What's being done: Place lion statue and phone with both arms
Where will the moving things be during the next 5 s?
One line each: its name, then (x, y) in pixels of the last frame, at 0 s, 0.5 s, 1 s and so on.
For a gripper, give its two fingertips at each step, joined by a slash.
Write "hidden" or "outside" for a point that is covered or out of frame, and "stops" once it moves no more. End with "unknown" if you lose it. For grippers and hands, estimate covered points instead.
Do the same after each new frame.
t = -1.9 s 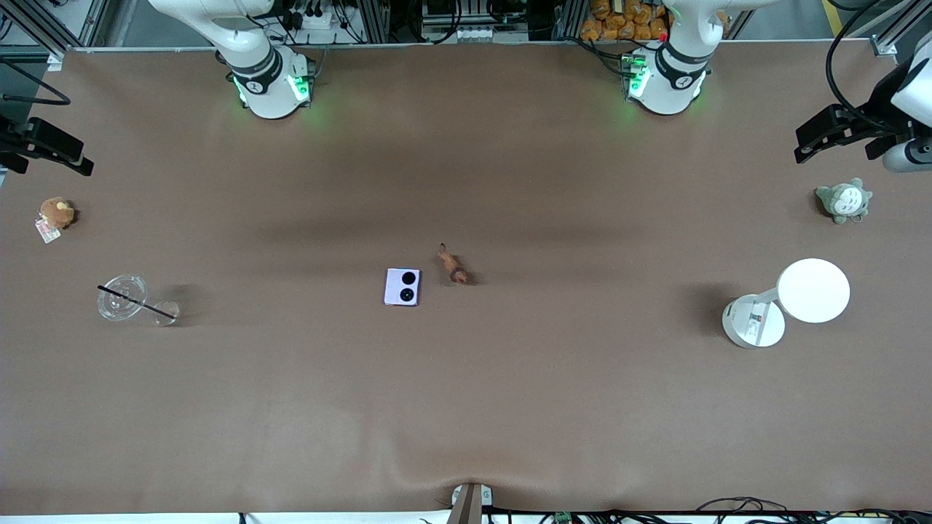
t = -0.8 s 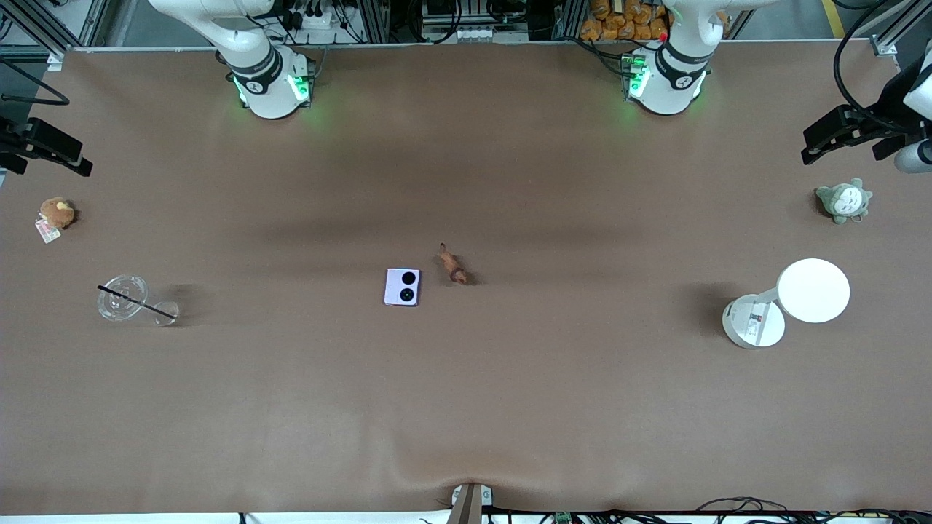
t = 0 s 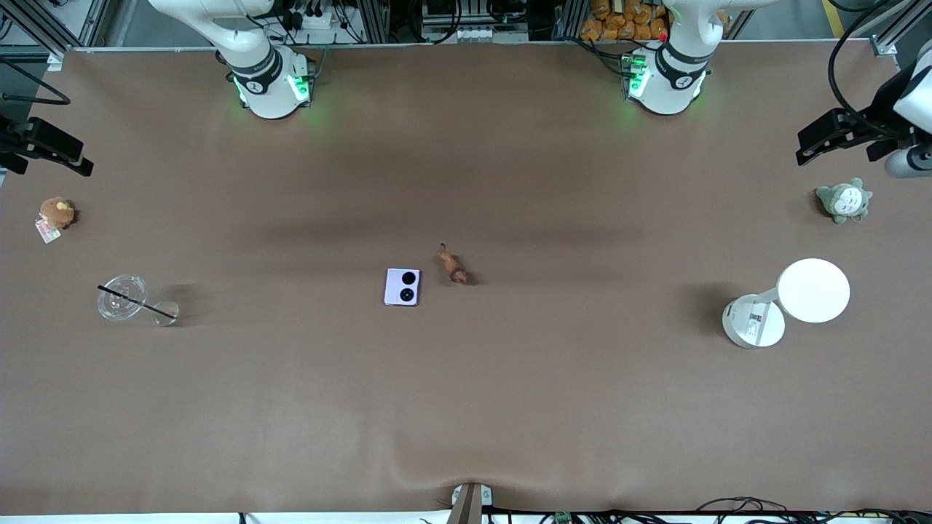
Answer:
robot's left gripper: (802, 162)/(867, 157) (787, 167)/(852, 163) (725, 179)/(785, 172) (573, 215)/(623, 200) (469, 236)/(509, 216) (429, 268)/(464, 248) (437, 273)/(469, 255) (456, 280)/(469, 273) (517, 319)/(533, 315) (643, 322)/(660, 322) (675, 322)/(691, 323)
robot's right gripper: (28, 169)/(89, 170) (32, 170)/(93, 172) (34, 172)/(94, 173) (53, 180)/(112, 179) (56, 181)/(115, 181) (140, 230)/(193, 225) (195, 264)/(239, 260) (224, 268)/(267, 269) (291, 289)/(334, 286) (359, 307)/(399, 304) (367, 304)/(406, 303)

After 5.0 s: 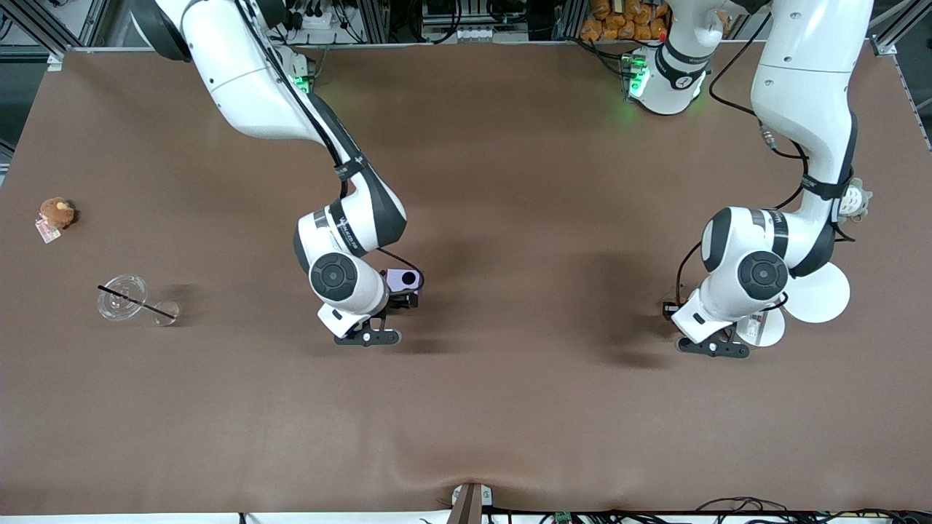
lavender flip phone: (402, 287) (402, 287) (402, 287) (402, 287) (402, 287) (402, 287) (344, 301) (226, 281) (179, 272) (188, 279) (206, 291)
robot's left gripper: (675, 322)/(692, 323) (692, 322)/(708, 324) (683, 326)/(724, 330) (732, 297)/(787, 299) (783, 242)/(847, 240) (803, 192)/(869, 188) (785, 173)/(848, 170) (783, 176)/(844, 173) (781, 176)/(842, 174) (787, 178)/(847, 175) (789, 178)/(850, 175)
robot's right gripper: (367, 305)/(406, 304) (378, 300)/(416, 299) (380, 292)/(417, 294) (383, 289)/(420, 291) (383, 290)/(420, 291) (385, 292)/(417, 293) (335, 307)/(370, 312) (208, 287)/(247, 290) (137, 273)/(178, 273) (173, 290)/(210, 290) (190, 299)/(223, 299)

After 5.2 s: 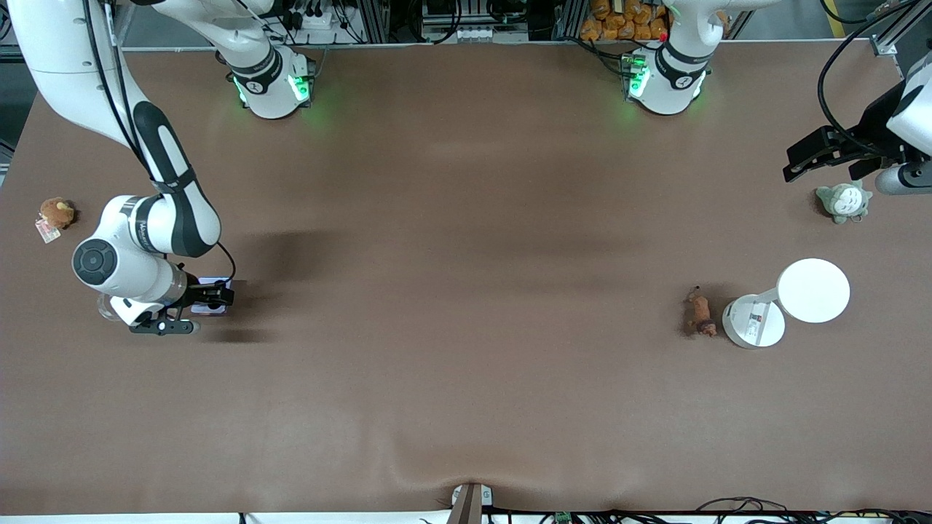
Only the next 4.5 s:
robot's left gripper: (789, 178)/(850, 175) (786, 178)/(847, 175) (787, 178)/(848, 175) (787, 178)/(848, 175) (789, 178)/(850, 175) (793, 179)/(854, 175) (794, 179)/(855, 175) (794, 179)/(855, 175) (793, 176)/(853, 173) (810, 162)/(875, 157)
robot's right gripper: (194, 301)/(227, 301) (198, 310)/(230, 310) (194, 312)/(231, 312) (192, 317)/(230, 318) (176, 320)/(217, 319) (118, 282)/(167, 280) (69, 200)/(123, 198) (24, 159)/(84, 159) stops

